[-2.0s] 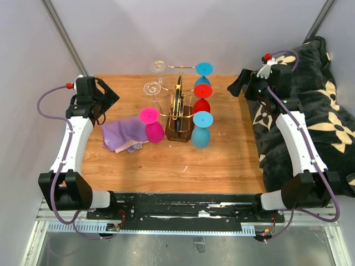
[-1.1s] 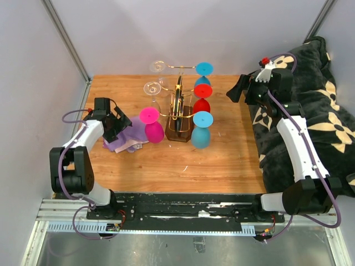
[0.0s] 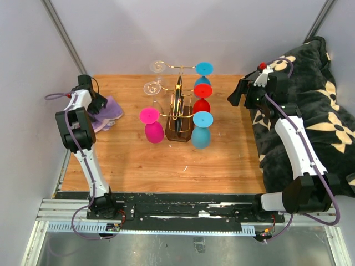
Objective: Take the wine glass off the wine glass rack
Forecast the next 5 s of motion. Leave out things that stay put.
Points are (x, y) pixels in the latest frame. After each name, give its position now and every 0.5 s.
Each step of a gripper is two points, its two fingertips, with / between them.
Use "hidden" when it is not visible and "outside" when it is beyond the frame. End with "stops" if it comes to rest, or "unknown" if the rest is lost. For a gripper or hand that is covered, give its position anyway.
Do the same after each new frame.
purple cloth: (104, 115) (97, 115) (93, 116) stops
red wine glass: (202, 101) (202, 101) (202, 101) (201, 100) (206, 96) (209, 95) (205, 102) (215, 107) (241, 99) (260, 85) (254, 89)
robot's left gripper: (94, 121)/(103, 108) (91, 109)/(102, 95) (103, 103)/(118, 90) (104, 105)/(119, 92) (106, 105)/(121, 93) (107, 103)/(121, 91) (108, 103)/(123, 91) (109, 103)/(123, 91) (109, 102)/(124, 90) (114, 101)/(128, 89) (116, 103)/(130, 91)
robot's right gripper: (228, 98)/(246, 100) (220, 88)/(227, 92) (213, 87)/(216, 89) (209, 90)/(209, 90) (207, 87)/(208, 87) (215, 83)/(215, 83) (203, 80)/(203, 80) (215, 94)/(215, 94) (235, 94)/(235, 94) (243, 96)/(243, 96) (238, 108)/(238, 108)

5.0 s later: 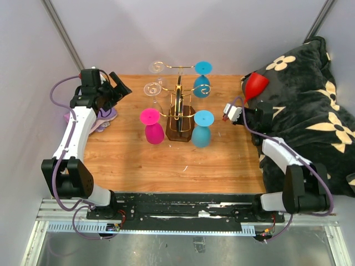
red wine glass: (255, 89) (245, 86) (237, 85) (235, 85) (235, 86) stops
robot's left gripper: (116, 103)/(130, 91) (118, 102)/(132, 90) (120, 103)/(133, 91) (117, 103)/(130, 91) (116, 103)/(129, 91) (117, 107)/(130, 94) (119, 106)/(131, 94) (118, 105)/(130, 92) (118, 109)/(130, 96) stops
robot's right gripper: (237, 108)/(238, 107) (231, 106)/(231, 105) (226, 103)/(226, 103) (225, 102)/(225, 102) (224, 105)/(226, 94) (228, 116)/(231, 103) (229, 121)/(239, 106) (239, 102)/(249, 98) (219, 110)/(221, 111) (215, 114)/(217, 114) (211, 117)/(213, 118)

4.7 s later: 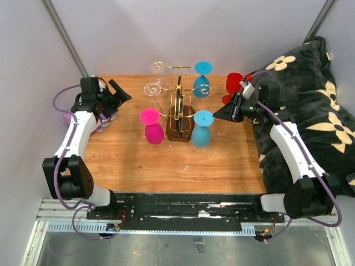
light blue wine glass: (202, 129) (203, 126) (204, 123) (205, 123) (206, 123) (207, 122) (207, 119) (203, 117) (197, 121) (206, 133) (235, 138)
pink wine glass: (153, 126) (153, 126) (153, 126) (153, 126) (154, 126) (147, 125) (145, 121) (149, 116) (154, 120) (147, 127) (124, 130)
robot's left gripper: (118, 109)/(130, 97) (119, 110)/(132, 98) (122, 111)/(135, 100) (136, 116)/(144, 110) (145, 115)/(146, 114) (144, 111)/(144, 111) (142, 107)/(142, 107) (145, 100)/(145, 100) (152, 106)/(152, 106) (147, 114)/(147, 114) (131, 121)/(131, 121)
robot's right gripper: (213, 115)/(215, 116) (209, 117)/(210, 117) (210, 116)/(210, 116) (211, 115)/(211, 115) (211, 114)/(211, 114) (213, 112)/(213, 113) (216, 108)/(216, 108) (211, 106)/(211, 106) (202, 107)/(202, 107) (198, 131)/(198, 131) (223, 145)/(224, 145)

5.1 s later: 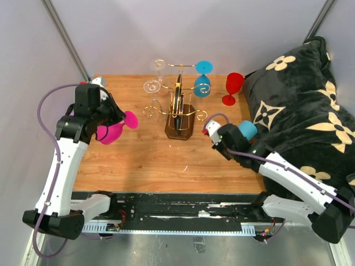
purple cloth: (89, 116) (93, 118) (96, 119) (97, 119) (97, 119) (96, 119) (95, 118) (92, 117) stops
light blue wine glass: (241, 135) (239, 126) (237, 123) (241, 112) stops
pink wine glass: (115, 129) (109, 118) (106, 114) (104, 112) (102, 111) (103, 110) (102, 105) (99, 90) (95, 75) (87, 78) (88, 84)
robot's left gripper: (125, 115)/(125, 115) (117, 101)/(117, 101) (114, 97)/(114, 97) (110, 96)/(110, 96) (108, 96)/(108, 96) (109, 94)/(109, 94) (109, 89)/(109, 88) (108, 88)/(108, 88) (116, 75)/(116, 75) (105, 83)/(105, 83) (107, 93)/(107, 93)
robot's right gripper: (225, 147)/(225, 146) (228, 145)/(228, 144) (225, 140)/(225, 140) (228, 127)/(228, 127) (229, 126)/(230, 123) (229, 131)/(235, 117) (226, 140)/(232, 124) (225, 145)/(234, 128) (228, 151)/(241, 136) (225, 145)/(242, 131) (226, 144)/(244, 131)

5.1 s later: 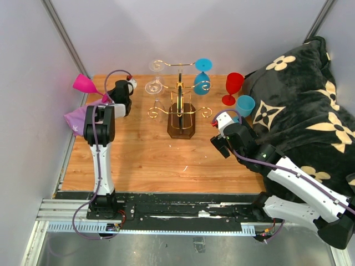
pink wine glass: (89, 86) (91, 83) (96, 80) (97, 79) (93, 79) (98, 77) (98, 77) (95, 78) (90, 78) (91, 80) (87, 81)
robot's left gripper: (108, 93)/(108, 93) (110, 90)/(110, 90) (110, 91)/(112, 93) (106, 86)/(113, 94) (112, 88)/(117, 95) (108, 87)/(115, 94) (99, 81)/(110, 86) (100, 79)/(109, 81) (105, 81)/(106, 81) (106, 88)/(109, 89) (103, 93)/(103, 93)

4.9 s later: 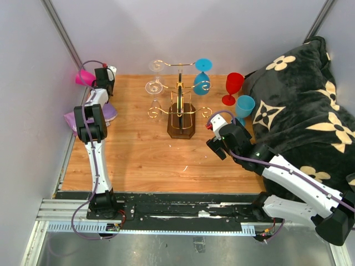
pink wine glass: (89, 80) (84, 83) (89, 82) (87, 83) (87, 83) (94, 80) (100, 78) (100, 79) (102, 80) stops
robot's left gripper: (105, 92)/(105, 92) (98, 97)/(99, 98) (100, 96)/(102, 97) (99, 93)/(103, 96) (101, 94)/(104, 96) (104, 96)/(105, 97) (104, 95)/(107, 98) (105, 95)/(108, 99) (107, 96)/(110, 100) (112, 95)/(116, 100) (114, 92)/(121, 99)

